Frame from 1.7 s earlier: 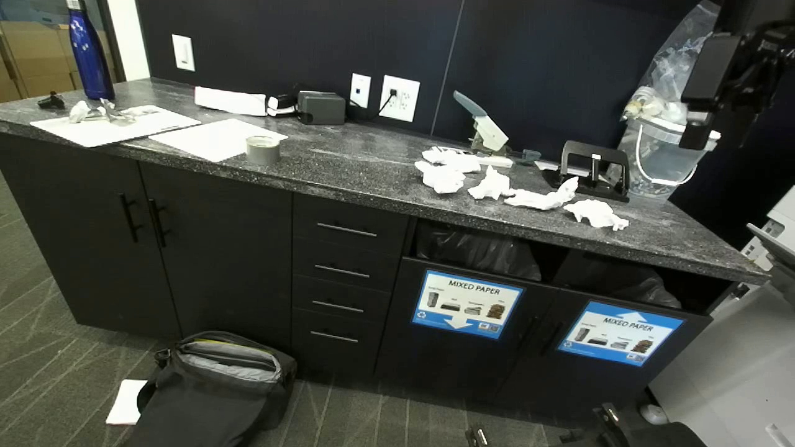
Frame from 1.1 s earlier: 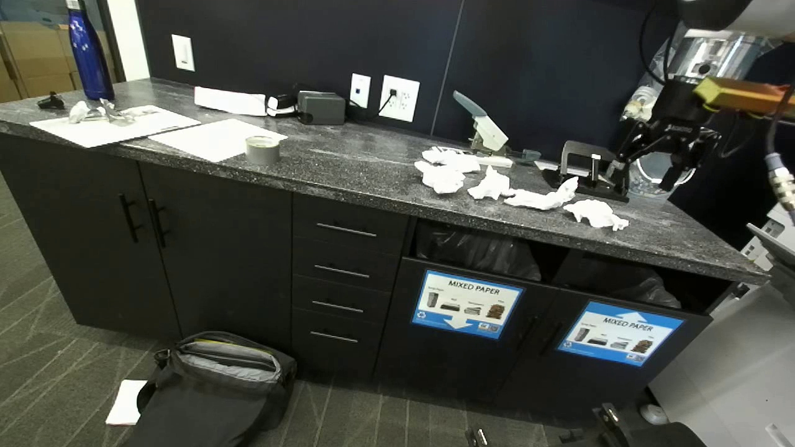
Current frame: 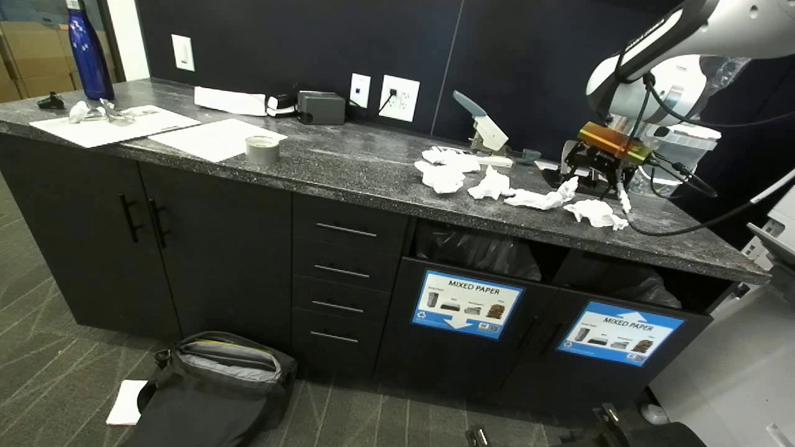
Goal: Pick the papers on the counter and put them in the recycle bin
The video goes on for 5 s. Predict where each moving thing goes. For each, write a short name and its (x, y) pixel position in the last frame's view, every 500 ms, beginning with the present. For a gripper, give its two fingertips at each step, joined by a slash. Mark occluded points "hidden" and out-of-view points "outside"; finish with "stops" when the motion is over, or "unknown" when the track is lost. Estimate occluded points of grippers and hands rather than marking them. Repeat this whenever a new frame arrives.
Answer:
crumpled white paper: (596, 215) (596, 215) (598, 215) (604, 217) (605, 221) (604, 225) (599, 242) (559, 300) (525, 327) (517, 312) (508, 296)
gripper: (602, 197)/(570, 181) (621, 205)/(592, 190) (616, 216)/(587, 203) (614, 224)/(592, 214) (602, 221)/(596, 218) (604, 230)/(597, 227) (600, 247)/(592, 244) (571, 312)/(563, 310) (532, 334)/(524, 332) (507, 314)/(501, 313) (503, 281)/(498, 279)

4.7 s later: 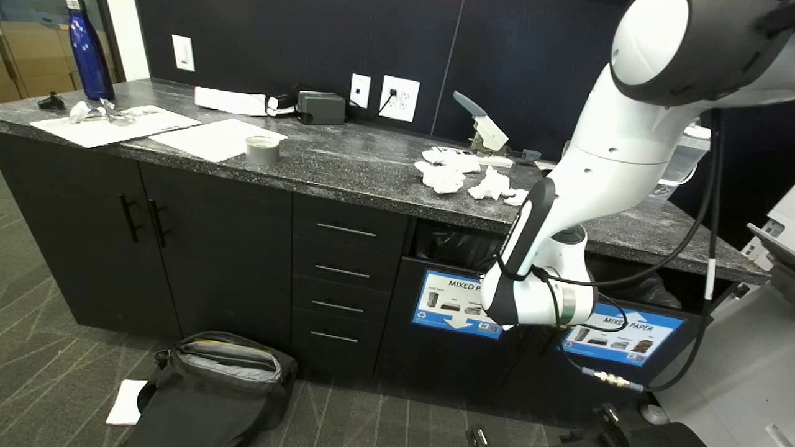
crumpled white paper: (514, 307) (505, 291) (496, 275) (488, 261) (484, 256) hidden hidden hidden hidden hidden hidden
gripper: (504, 305)/(498, 304) (502, 270)/(497, 269) (492, 259)/(487, 257) (494, 252)/(485, 249) (503, 255)/(478, 248) (497, 258)/(469, 253) (509, 257)/(479, 253) (490, 264)/(460, 262) (500, 263)/(470, 261) (516, 281)/(482, 281) (529, 230)/(491, 226)

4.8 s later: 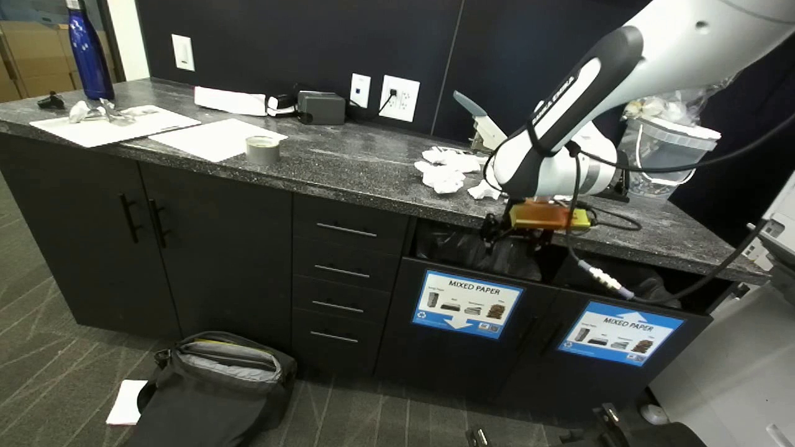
long twisted white paper: (544, 196) (544, 196) (544, 196) (544, 196) (544, 196) (544, 196) (544, 196) (542, 195) (542, 197) (543, 200) (544, 238)
gripper: (526, 256)/(490, 254) (529, 197)/(491, 187) (535, 179)/(503, 165) (560, 193)/(531, 181) (558, 189)/(536, 172) (543, 201)/(525, 185) (539, 209)/(523, 192) (537, 208)/(523, 194) (536, 208)/(530, 203) (541, 212)/(535, 209) (548, 224)/(540, 221)

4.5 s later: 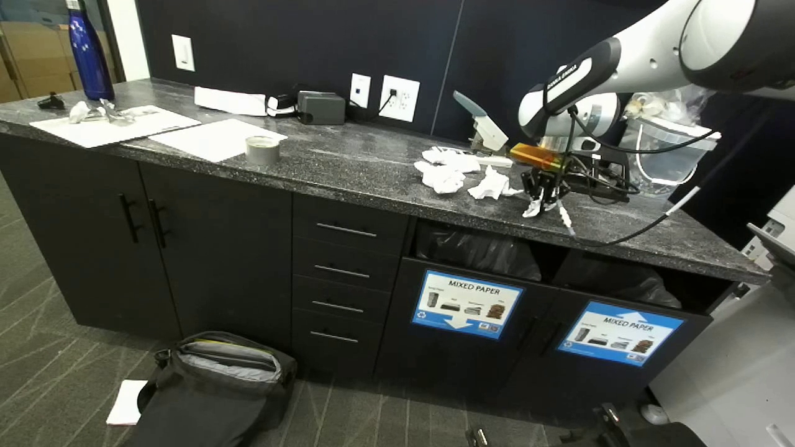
long twisted white paper: (543, 200) (545, 241) (546, 282) (547, 315) (537, 316) (519, 304) (506, 282) (500, 273) (493, 263) hidden hidden
gripper: (541, 213)/(535, 210) (548, 224)/(540, 222) (549, 271)/(541, 269) (571, 350)/(562, 348) (554, 345)/(546, 344) (534, 333)/(527, 333) (520, 302)/(513, 302) (512, 290)/(505, 289) (505, 277)/(499, 277) (499, 269)/(493, 268) (498, 262)/(492, 260)

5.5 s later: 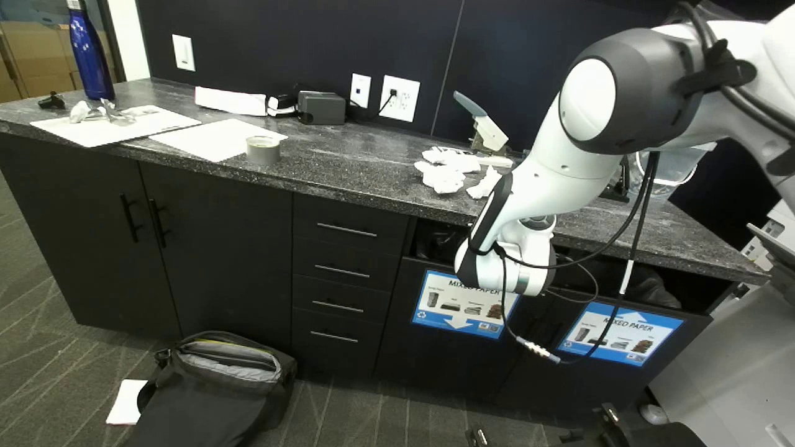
gripper: (497, 263)/(491, 261) (494, 263)/(488, 261) (496, 263)/(485, 260) (502, 264)/(476, 257) (493, 271)/(463, 265) (499, 238)/(466, 236) (500, 196)/(465, 194) (488, 169)/(454, 164) (474, 158)/(444, 150) (476, 152)/(449, 142) (483, 163)/(458, 152)

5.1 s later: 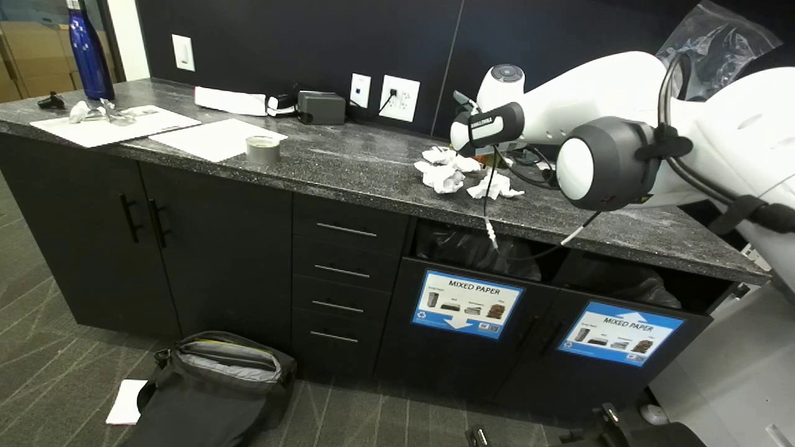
crumpled white paper: (452, 159) (452, 159) (455, 159) (454, 159) (451, 158) (447, 152) (454, 147) (475, 143) (503, 141) (531, 172) (545, 221)
gripper: (484, 165)/(459, 154) (482, 173)/(459, 159) (478, 172)/(465, 165) (471, 170)/(468, 168) (468, 170)/(464, 169) (461, 154)/(458, 153) (474, 137)/(470, 137) (493, 136)/(489, 137) (527, 124)/(522, 125) (560, 150)/(554, 152) (567, 203)/(560, 205)

